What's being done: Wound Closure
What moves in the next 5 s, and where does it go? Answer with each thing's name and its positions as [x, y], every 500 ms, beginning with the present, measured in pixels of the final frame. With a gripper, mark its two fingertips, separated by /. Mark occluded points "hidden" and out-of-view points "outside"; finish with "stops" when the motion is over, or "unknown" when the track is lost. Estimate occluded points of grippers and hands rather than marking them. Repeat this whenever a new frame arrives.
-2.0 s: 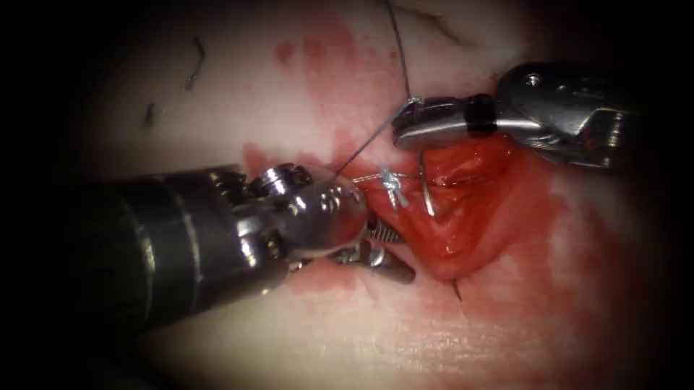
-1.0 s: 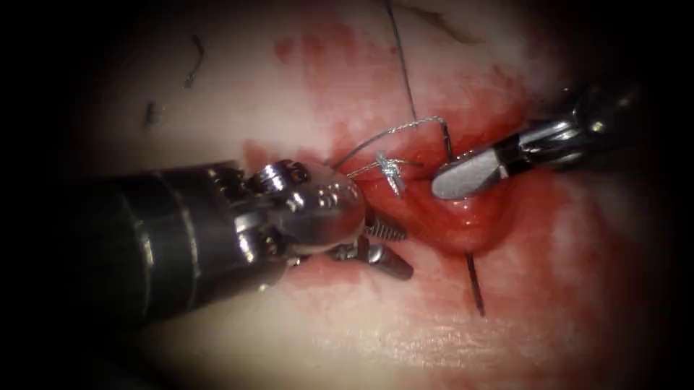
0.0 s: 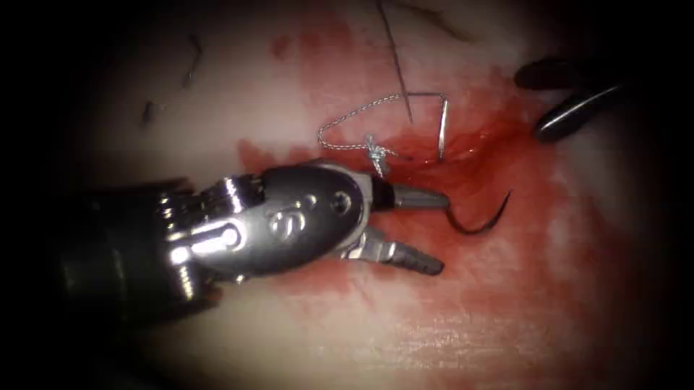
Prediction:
curved suture needle: [460, 179] [458, 179] [439, 184] [436, 182] [442, 168] [468, 205] [478, 197] [476, 173] [390, 116] [334, 108] [326, 146]
braided suture thread: [381, 103] [380, 107] [375, 112] [376, 112] [374, 117] [404, 142] [425, 144] [442, 123] [428, 107] [423, 93] [424, 95]
left gripper: [447, 202]/[441, 269] [478, 204]/[479, 230] [461, 205]/[460, 230] [455, 200]/[457, 223] [464, 199]/[467, 222] [498, 258]/[501, 282] [510, 265]/[513, 295] [496, 227]/[491, 267] [418, 170]/[413, 206] [360, 167]/[356, 200] [351, 221]/[347, 254]
right gripper: [516, 77]/[537, 134] [518, 76]/[532, 139] [504, 172]/[504, 185] [447, 184]/[448, 197] [445, 178]/[446, 190] [444, 175]/[445, 188] [444, 175]/[445, 188] [446, 175]/[448, 193] [448, 176]/[453, 218] [453, 180]/[462, 259] [434, 170]/[439, 230]

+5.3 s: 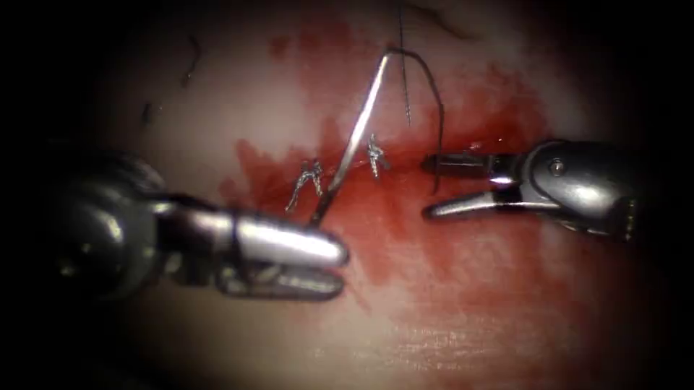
curved suture needle: [321, 168] [327, 179] [330, 210] [275, 208] [181, 184] [171, 181] [183, 190] [192, 193] [201, 195] [154, 237] [143, 278]
braided suture thread: [424, 95] [429, 116] [452, 176] [424, 187] [362, 165] [352, 156] [364, 163] [381, 182] [400, 204] [350, 235] [353, 252]
left gripper: [346, 253]/[342, 286] [352, 258]/[348, 290] [351, 280]/[346, 308] [284, 274]/[279, 303] [173, 251]/[170, 282] [159, 249]/[156, 282] [171, 257]/[170, 290] [180, 263]/[179, 295] [188, 269]/[187, 300] [130, 316]/[127, 343] [113, 361]/[108, 386]
right gripper: [423, 164]/[425, 213] [462, 205]/[462, 218] [505, 309]/[505, 324] [497, 291]/[498, 330] [455, 191]/[456, 270] [460, 211]/[461, 239] [476, 255]/[477, 270] [484, 306]/[485, 320] [489, 360]/[490, 372] [485, 283]/[493, 353] [465, 203]/[467, 262]

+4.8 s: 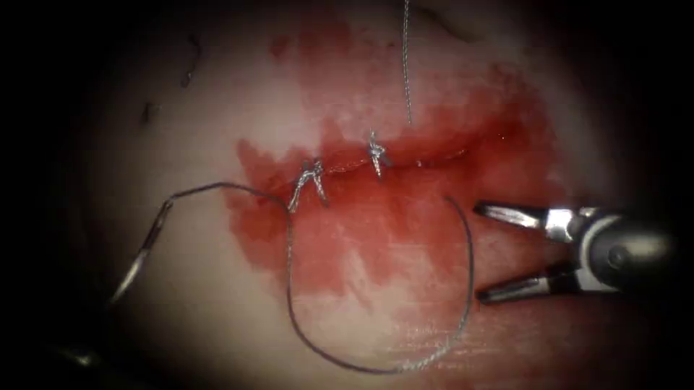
curved suture needle: [129, 271] [165, 289] [193, 288] [206, 255] [209, 245] [209, 245] [217, 248] [226, 252] [232, 255] stops
braided suture thread: [347, 255] [363, 248] [381, 253] [385, 247] [383, 248] [376, 258] [378, 262] [381, 265] [384, 266] [389, 264] [394, 259]
left gripper: [95, 359]/[92, 383] [139, 365]/[132, 389] [169, 359]/[163, 386] [191, 327]/[183, 353] [192, 316]/[185, 341] [191, 319]/[185, 344] [206, 318]/[199, 343] [224, 317]/[217, 342] [235, 317]/[228, 342] stops
right gripper: [475, 208]/[478, 297] [450, 196]/[450, 210] [468, 251]/[468, 266] [474, 297]/[474, 313] [476, 356]/[476, 373] [492, 328]/[499, 387] [465, 235]/[469, 299] [427, 126]/[427, 186] [394, 80]/[394, 105] [400, 69]/[399, 84] [405, 47]/[404, 62]

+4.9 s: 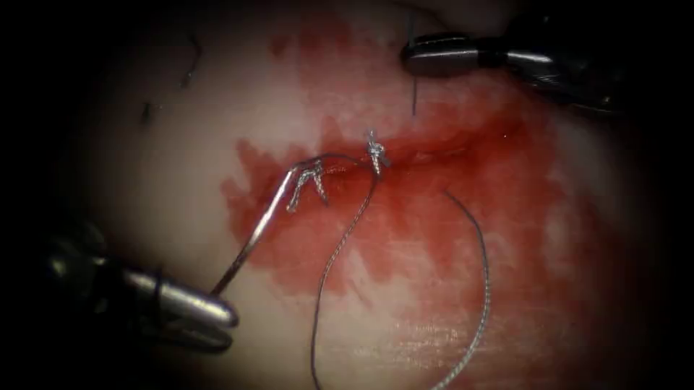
curved suture needle: [232, 257] [232, 260] [230, 283] [223, 259] [215, 178] [178, 162] [140, 249] [132, 282] [132, 299] [131, 334] [134, 339]
braided suture thread: [394, 260] [396, 254] [403, 253] [403, 244] [374, 220] [362, 213] [330, 253] [317, 264] [313, 272] [320, 286] [319, 290]
left gripper: [235, 320]/[229, 344] [236, 322]/[229, 347] [227, 355]/[219, 374] [199, 356]/[190, 365] [200, 237]/[193, 283] [186, 148]/[179, 233] outside outside [101, 175]/[101, 239] [141, 196]/[151, 249] outside
right gripper: [404, 50]/[403, 65] [409, 29]/[409, 43] [490, 48]/[501, 104] [477, 113]/[476, 128] [421, 125]/[420, 140] [458, 137]/[457, 151] [467, 152]/[466, 166] [464, 156]/[463, 170] [459, 159]/[459, 174] [454, 164]/[454, 178] [456, 169]/[456, 183]

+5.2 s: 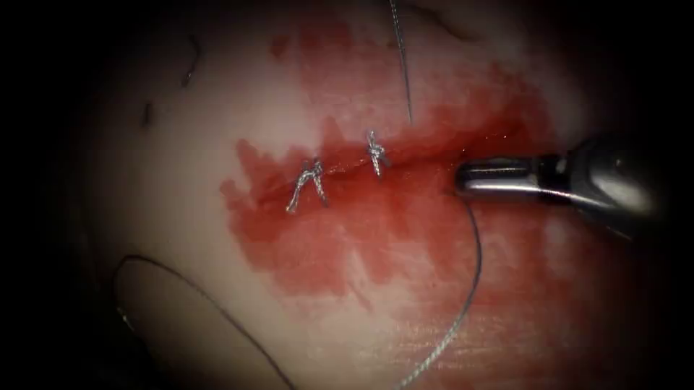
curved suture needle: [134, 341] [140, 362] [140, 369] [154, 342] [209, 306] [291, 280] [306, 303] [306, 338] [317, 349] [322, 336] [295, 247]
braided suture thread: [319, 291] [318, 300] [320, 304] [347, 288] [406, 256] [469, 223] [477, 211] [472, 205] [466, 186] [457, 166] [439, 149]
left gripper: outside [123, 274]/[129, 337] [131, 299]/[135, 330] [130, 256]/[130, 271] [217, 181]/[216, 199] [351, 121]/[352, 141] [408, 161]/[409, 180] [444, 226]/[445, 245] [432, 246]/[432, 268] [405, 226]/[405, 251] [371, 91]/[372, 113]
right gripper: [457, 170]/[457, 185] [454, 177]/[454, 191] [454, 176]/[454, 190] [449, 151]/[449, 166] [428, 157]/[427, 173] [397, 194]/[397, 211] [398, 164]/[398, 182] [408, 118]/[407, 137] [402, 94]/[396, 138] [390, 90]/[382, 159] [372, 136]/[371, 209]

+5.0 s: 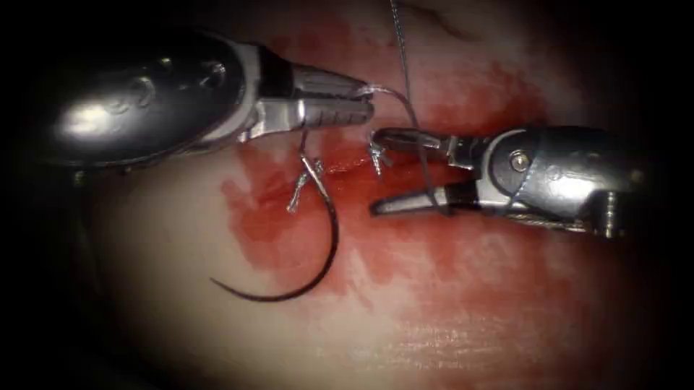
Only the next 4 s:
curved suture needle: [295, 247] [288, 236] [256, 203] [170, 150] [206, 176] [186, 244] [211, 255] [218, 263] [225, 272]
braided suture thread: [439, 149] [439, 154] [450, 157] [452, 148] [447, 166] [437, 181] [424, 146] [421, 142] [418, 137]
short suture scrap: hidden hidden hidden [175, 117] [224, 96] stops
left gripper: [371, 91]/[372, 113] [401, 81]/[400, 99] [414, 129]/[413, 146] [403, 199]/[402, 216] [419, 257]/[418, 274] [409, 289]/[408, 308] [412, 223]/[411, 242] [407, 215]/[406, 233] [401, 206]/[400, 224]
right gripper: [372, 136]/[371, 209] [361, 163]/[361, 244] [364, 141]/[363, 226] [406, 89]/[399, 174] [415, 81]/[407, 156] [410, 66]/[396, 127] [400, 15]/[384, 69] [388, 19]/[377, 56] [377, 23]/[370, 43]

